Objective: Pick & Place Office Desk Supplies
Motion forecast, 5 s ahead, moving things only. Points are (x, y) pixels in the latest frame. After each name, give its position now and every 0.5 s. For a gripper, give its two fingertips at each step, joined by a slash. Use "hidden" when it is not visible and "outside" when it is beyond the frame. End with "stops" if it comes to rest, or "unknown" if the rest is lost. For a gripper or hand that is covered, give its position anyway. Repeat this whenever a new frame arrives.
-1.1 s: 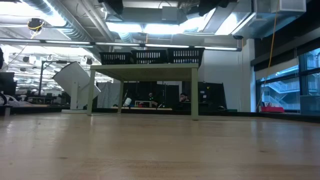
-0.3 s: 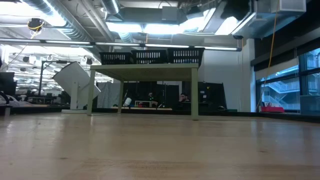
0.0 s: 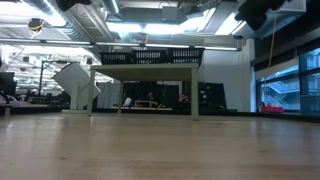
robot's left gripper: (91, 3)/outside (90, 20)/(88, 13) (91, 43)/(90, 37) (92, 54)/(90, 48) (92, 57)/(91, 53) (92, 59)/(93, 58) (92, 59)/(93, 57) (88, 37)/(89, 32) (82, 24)/(82, 18) (82, 27)/(82, 21) (82, 27)/(82, 21)
robot's right gripper: (238, 11)/(234, 19) (249, 31)/(245, 38) (255, 42)/(251, 48) (256, 53)/(253, 60) (250, 64)/(249, 69) (247, 66)/(248, 70) (248, 65)/(248, 69) (250, 51)/(250, 57) (248, 55)/(248, 60) stops

